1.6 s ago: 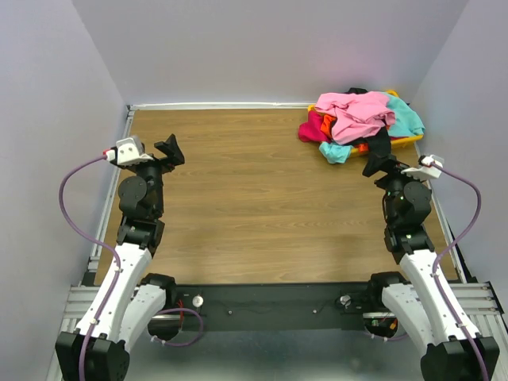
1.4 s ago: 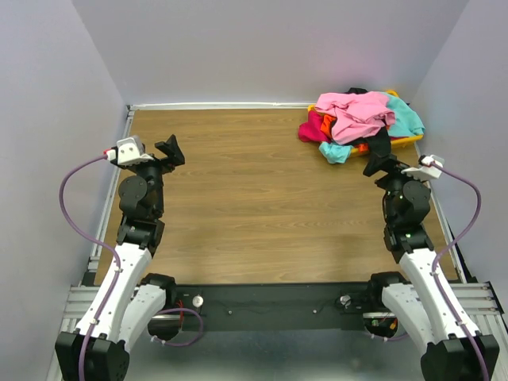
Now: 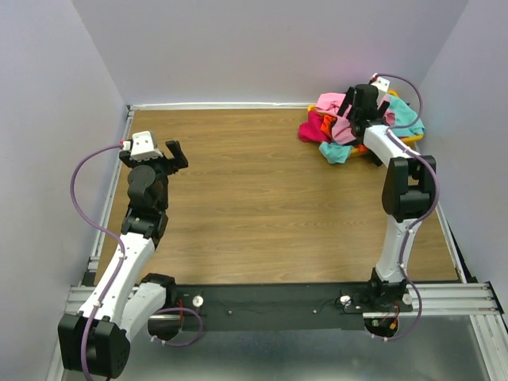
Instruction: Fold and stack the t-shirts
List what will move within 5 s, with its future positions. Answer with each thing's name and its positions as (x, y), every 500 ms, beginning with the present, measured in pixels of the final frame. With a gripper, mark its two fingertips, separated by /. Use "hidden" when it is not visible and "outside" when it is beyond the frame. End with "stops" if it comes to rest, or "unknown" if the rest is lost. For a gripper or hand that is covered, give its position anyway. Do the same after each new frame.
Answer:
pink t-shirt: (355, 114) (351, 106) (347, 98) (290, 103) (222, 157) (233, 200) stops
robot's left gripper: (147, 147)/(176, 141) (148, 147)/(176, 141) (147, 147)/(175, 141) (142, 145)/(172, 139) (142, 145)/(171, 139) (170, 147)/(195, 143) (210, 175)/(232, 174) (212, 192)/(231, 189) (213, 190)/(228, 187) (223, 188)/(223, 188) (229, 185)/(229, 185)
robot's right gripper: (347, 110)/(369, 119) (362, 119)/(362, 119) (369, 78)/(369, 78) (281, 63)/(281, 63) (268, 93)/(270, 93) (278, 131)/(304, 130) (278, 153)/(301, 152) (282, 155)/(300, 155) (280, 157)/(297, 157) (286, 163)/(290, 163) (295, 166)/(295, 166)

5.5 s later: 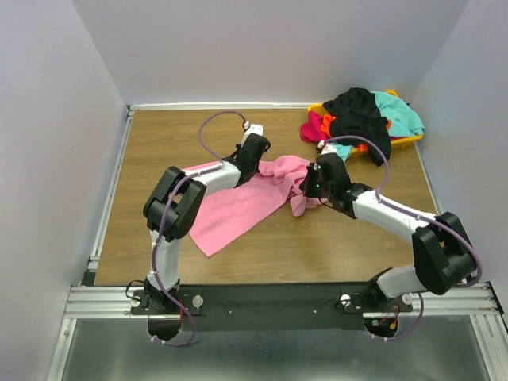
pink t-shirt: (242, 198) (249, 196) (252, 197) (255, 196) (270, 183) (272, 179) (272, 179) (272, 179) (272, 179) (274, 172) (255, 173)
robot's left gripper: (248, 163)/(248, 163) (236, 152)/(255, 154) (218, 185)/(239, 183) (230, 193)/(250, 192) (244, 184)/(263, 184) (233, 178)/(254, 176) (213, 222)/(229, 216) (207, 229)/(218, 224) (216, 221)/(216, 221) (211, 197)/(211, 197) (159, 152)/(159, 152)
robot's right gripper: (302, 186)/(302, 186) (302, 187)/(322, 189) (278, 172)/(296, 171) (265, 181)/(282, 180) (281, 163)/(298, 166) (283, 162)/(299, 164) (288, 156)/(305, 158) (291, 158)/(309, 160) (293, 156)/(310, 158) (295, 161)/(312, 163) (308, 166)/(327, 170)

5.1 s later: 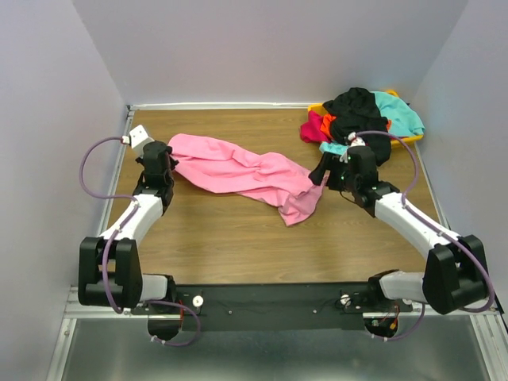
pink t-shirt: (248, 174) (248, 174) (248, 174) (248, 174) (258, 167) (244, 161) (228, 164) (252, 172) (248, 166) (243, 151) (258, 177)
robot's left gripper: (163, 153)/(163, 153) (165, 151)/(165, 151) (163, 151)/(163, 151) (163, 152)/(163, 152) (161, 151)/(161, 151) (128, 118)/(128, 118) (94, 124)/(94, 124) (136, 110)/(136, 110) (130, 89)/(130, 89) (93, 112)/(93, 112) (81, 125)/(81, 125)
robot's right gripper: (310, 175)/(329, 179) (309, 185)/(328, 191) (315, 174)/(330, 180) (320, 174)/(325, 176) (324, 161)/(324, 161) (350, 102)/(350, 102) (398, 76)/(398, 76) (359, 60)/(359, 60) (348, 41)/(348, 41) (404, 46)/(404, 46) (420, 7)/(420, 7)

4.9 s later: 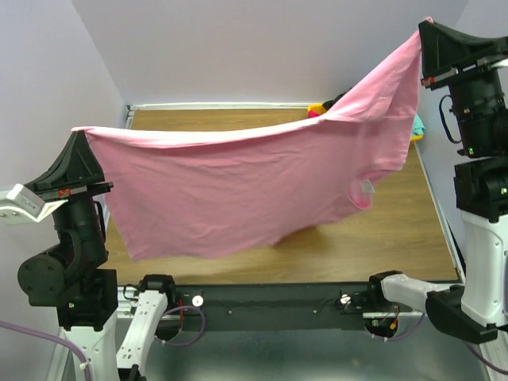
pink t-shirt: (258, 175) (257, 180) (251, 177) (250, 177) (250, 177) (250, 176) (250, 173) (250, 171) (250, 169) stops
robot's left gripper: (78, 128)/(78, 128) (109, 110)/(109, 110) (124, 109)/(148, 96) (150, 128)/(174, 117) (167, 153)/(189, 145) (176, 161)/(198, 154) (184, 160)/(206, 155) (186, 167)/(208, 161) (193, 189)/(216, 182) (199, 189)/(221, 182) (204, 178)/(226, 173)
robot's right gripper: (425, 20)/(425, 20) outside (288, 68)/(308, 70) (293, 100)/(314, 102) (278, 155)/(298, 156) (274, 163)/(294, 164) (270, 151)/(290, 153) (273, 144)/(292, 146) (279, 147)/(300, 149) (287, 156)/(308, 157) (289, 154)/(311, 155)

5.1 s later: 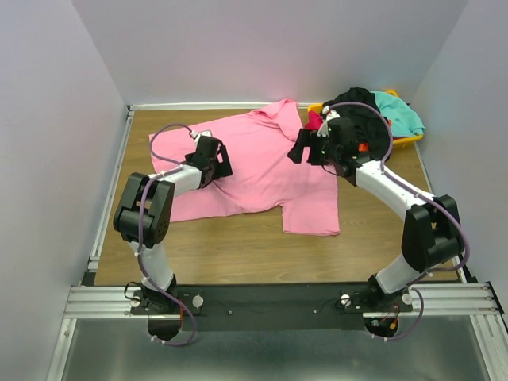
robot's left gripper: (205, 176)/(227, 171) (180, 189)/(202, 177) (155, 217)/(167, 201) (159, 218)/(168, 207) (162, 222)/(171, 211) (165, 222)/(170, 216) (168, 218)/(168, 218) (161, 203)/(161, 203) (161, 201)/(161, 201) (162, 196)/(162, 196) (164, 195)/(164, 195)
robot's right gripper: (290, 154)/(311, 155) (293, 153)/(314, 155) (301, 156)/(321, 158) (307, 155)/(326, 159) (311, 154)/(330, 158) (315, 153)/(334, 158) (316, 153)/(335, 159) (317, 165)/(336, 171) (325, 194)/(346, 201) (329, 217)/(346, 223) (330, 227)/(341, 233)

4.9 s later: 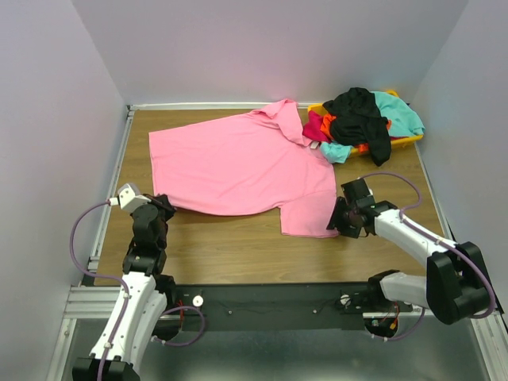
robot's left gripper: (164, 195)/(164, 195) (165, 195)/(165, 195) (165, 195)/(165, 195) (166, 195)/(166, 195) (166, 195)/(166, 195) (166, 194)/(166, 194) (167, 194)/(167, 194) (172, 198)/(172, 198) (171, 201)/(171, 201) (173, 201)/(173, 201) (181, 201)/(181, 201)
robot's right gripper: (329, 227)/(341, 233) (336, 230)/(338, 231) (335, 230)/(338, 231) (331, 233)/(338, 237) (333, 235)/(340, 238) (336, 234)/(336, 234) (339, 213)/(339, 213) (344, 211)/(344, 211) (344, 209)/(344, 209) (328, 168)/(328, 168) (311, 145)/(311, 145)

